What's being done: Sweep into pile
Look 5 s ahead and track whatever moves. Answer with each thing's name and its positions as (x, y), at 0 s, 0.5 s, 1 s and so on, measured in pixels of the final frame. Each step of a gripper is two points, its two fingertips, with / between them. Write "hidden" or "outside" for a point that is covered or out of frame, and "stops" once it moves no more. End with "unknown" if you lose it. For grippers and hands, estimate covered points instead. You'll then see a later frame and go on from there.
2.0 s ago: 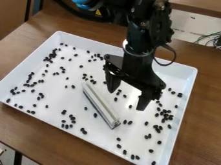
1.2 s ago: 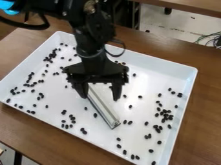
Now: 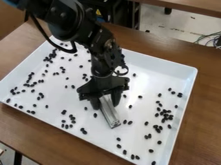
silver aluminium bar: (105, 103) (107, 91) (142, 96) (163, 109) (154, 109) (137, 104) (109, 95) (62, 78) (71, 72) (94, 68) (135, 89)
black beans: (89, 95) (89, 95) (89, 95) (89, 95) (87, 94) (85, 94) (80, 92) (70, 88) (66, 87) (64, 86) (64, 86)
black robot gripper: (97, 110)/(115, 106) (99, 100)/(116, 101) (133, 103)/(149, 108) (153, 114)/(170, 122) (144, 113)/(160, 120) (128, 108)/(143, 115) (99, 98)/(114, 105) (53, 80)/(67, 86) (62, 73)/(76, 80) (85, 70)/(100, 76) (126, 92)/(141, 97)

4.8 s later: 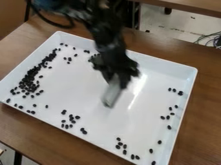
silver aluminium bar: (118, 82) (161, 100) (169, 101) (157, 95) (106, 77) (62, 65) (69, 65) (101, 77) (138, 97) (149, 115) (147, 130)
black beans: (64, 86) (64, 86) (64, 86) (63, 86) (60, 85) (56, 84) stops
black robot gripper: (109, 83)/(123, 89) (152, 104)/(168, 110) (160, 106)/(176, 111) (149, 98)/(164, 104) (99, 79)/(112, 84) (54, 69)/(68, 71) (61, 69)/(76, 72) (93, 80)/(108, 84) (130, 102)/(145, 106) (140, 120)/(157, 125) (137, 133)/(155, 140)

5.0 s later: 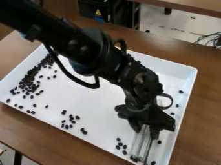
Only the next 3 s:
silver aluminium bar: (147, 130) (124, 115) (84, 96) (59, 92) (44, 89) (39, 88) (39, 88)
black beans: (56, 84) (55, 84) (53, 82) (51, 82) (50, 81) stops
black robot gripper: (137, 133)/(155, 140) (114, 114)/(129, 123) (76, 96)/(89, 104) (49, 91)/(63, 99) (32, 91)/(46, 98) (24, 91)/(43, 99) (29, 80)/(54, 89)

